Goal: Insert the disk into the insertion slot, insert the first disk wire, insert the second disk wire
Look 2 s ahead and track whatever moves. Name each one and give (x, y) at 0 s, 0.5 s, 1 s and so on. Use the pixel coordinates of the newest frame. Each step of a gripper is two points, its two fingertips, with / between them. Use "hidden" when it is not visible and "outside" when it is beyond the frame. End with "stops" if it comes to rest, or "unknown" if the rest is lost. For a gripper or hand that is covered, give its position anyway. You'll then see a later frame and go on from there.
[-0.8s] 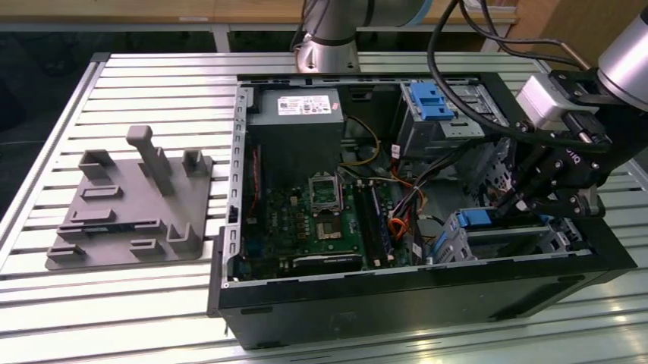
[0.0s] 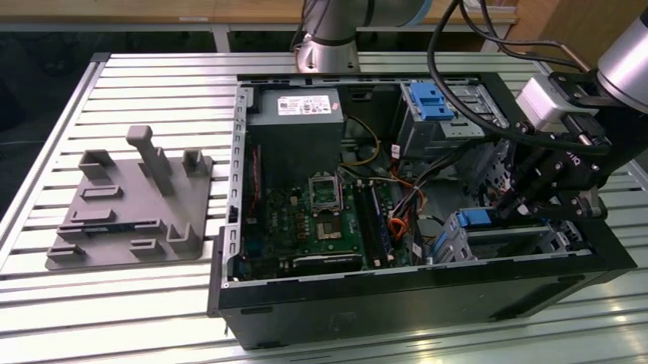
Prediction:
gripper: (503, 210)/(506, 216) (501, 202)/(511, 221) (507, 192)/(519, 213) (518, 185)/(525, 197) (526, 183)/(527, 184)

